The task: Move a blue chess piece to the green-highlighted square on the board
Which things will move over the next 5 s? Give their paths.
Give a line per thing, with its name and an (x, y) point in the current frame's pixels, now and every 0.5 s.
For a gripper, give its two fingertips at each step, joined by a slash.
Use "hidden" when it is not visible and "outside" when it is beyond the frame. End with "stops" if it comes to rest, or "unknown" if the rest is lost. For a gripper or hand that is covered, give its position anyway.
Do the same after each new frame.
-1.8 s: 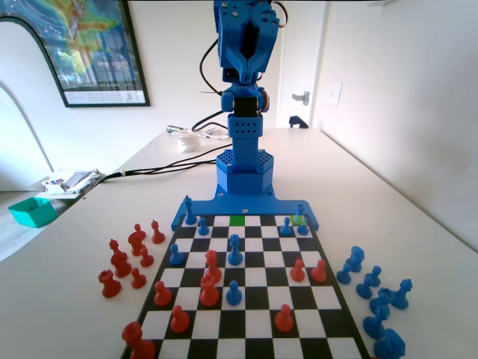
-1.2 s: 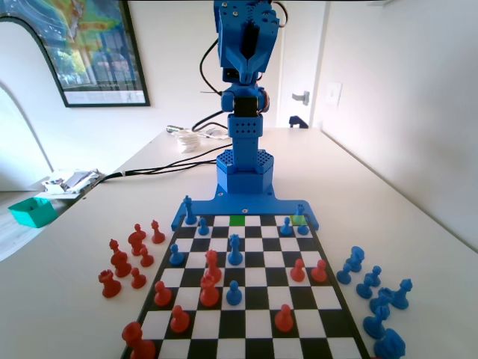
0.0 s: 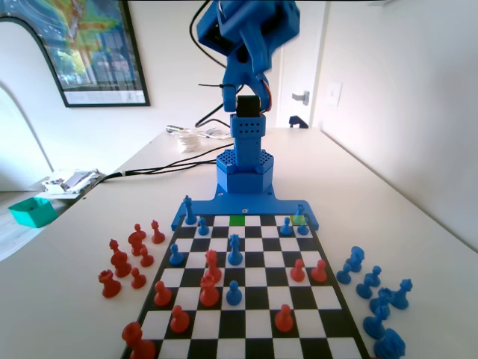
gripper: (258, 92)/(258, 92) (279, 157)/(279, 157) (296, 192)/(297, 187) (304, 203)/(303, 197) (302, 205)/(302, 198) (302, 212)/(301, 205) (301, 217)/(300, 209) (301, 222)/(299, 214) (298, 223)/(297, 215) (300, 227)/(299, 219) (299, 229)/(298, 221)

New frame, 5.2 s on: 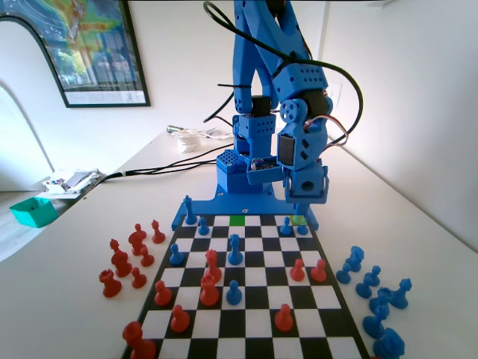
blue rook chess piece: (299, 214) (294, 208) (289, 203) (285, 197) (267, 202) (249, 207) (238, 211) (237, 214) stops
gripper: (299, 230)/(298, 223) (300, 229)/(299, 227) (297, 225)/(296, 222) (287, 213)/(287, 210) (261, 208)/(262, 205) (238, 212)/(240, 210) (237, 225)/(239, 223) (235, 227)/(237, 224) (234, 229)/(237, 226) (235, 228)/(242, 220) (237, 215)/(244, 207)

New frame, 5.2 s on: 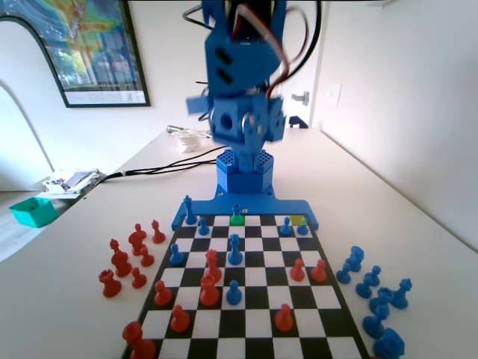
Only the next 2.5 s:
gripper: (243, 196)/(245, 195) (255, 134)/(255, 134) (250, 102)/(250, 102) (247, 99)/(247, 99) (241, 94)/(241, 94) (241, 94)/(241, 94)

